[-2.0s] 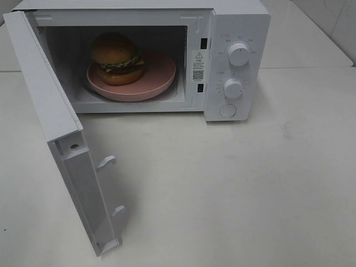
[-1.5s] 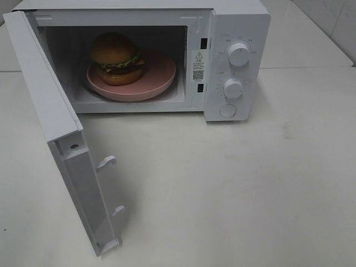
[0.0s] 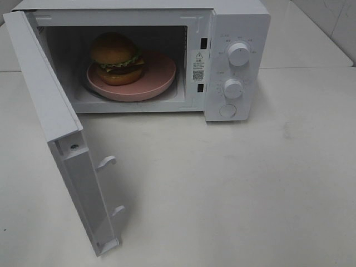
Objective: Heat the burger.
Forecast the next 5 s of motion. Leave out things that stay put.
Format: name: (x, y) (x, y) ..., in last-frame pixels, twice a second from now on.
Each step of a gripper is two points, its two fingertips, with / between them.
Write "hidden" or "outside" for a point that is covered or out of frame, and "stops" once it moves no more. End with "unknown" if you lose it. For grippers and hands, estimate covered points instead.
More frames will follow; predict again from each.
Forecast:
white microwave door: (59, 125) (59, 125) (59, 125) (59, 125) (59, 125) (59, 125) (59, 125) (101, 101) (117, 74) (118, 70) (118, 68)
left gripper: outside outside outside outside outside outside (19, 91)/(22, 96) (65, 91)/(68, 96) (98, 70)/(102, 74) (123, 59)/(127, 62) (135, 61)/(140, 64)

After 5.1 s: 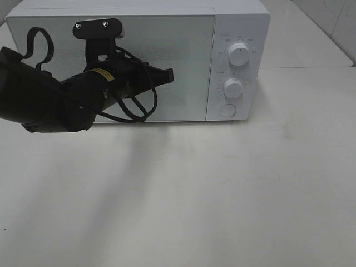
left gripper: (138, 61)/(142, 64) (142, 78)/(147, 81) (139, 187)/(145, 185) (23, 181)/(29, 177) outside outside outside outside outside outside outside

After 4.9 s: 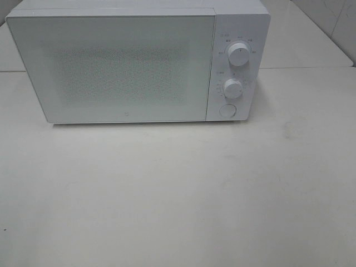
right gripper: outside outside outside outside (303, 54)/(333, 43) (292, 66)/(333, 59) (271, 81)/(322, 77) (245, 100)/(295, 97) (228, 92)/(275, 92) (222, 89)/(264, 89) (217, 87)/(257, 86)

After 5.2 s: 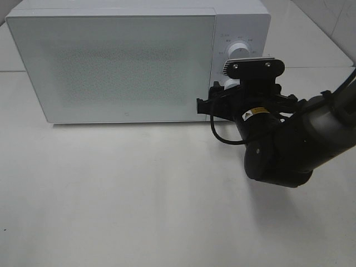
right gripper: (215, 86)/(255, 85) (213, 86)/(251, 86) (213, 85)/(250, 85) (218, 86)/(246, 86) (224, 87)/(242, 87) (224, 86)/(242, 89) (225, 84)/(241, 92) (228, 81)/(238, 96) (232, 80)/(234, 97) stops

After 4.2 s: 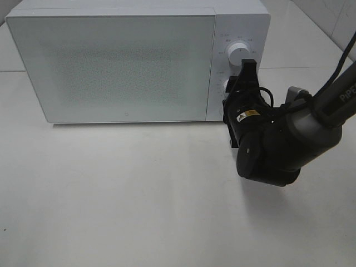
right gripper: (234, 80)/(233, 97) (234, 79)/(232, 98) (234, 79)/(232, 98) (238, 74)/(234, 101) (235, 103)/(241, 120) (233, 133)/(248, 140) (260, 141)/(274, 146) (307, 135)/(315, 145) outside outside outside

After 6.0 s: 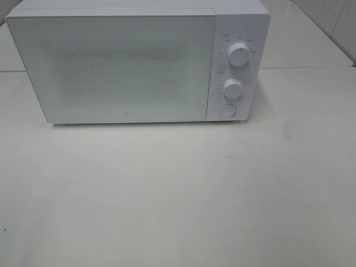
right gripper: outside outside (336, 66)/(341, 60) (301, 56)/(318, 50) (269, 76)/(306, 71) (246, 110)/(289, 109) (244, 127)/(274, 139) (251, 128)/(264, 154) (253, 131)/(259, 157) (244, 133)/(248, 153) (234, 126)/(236, 145)

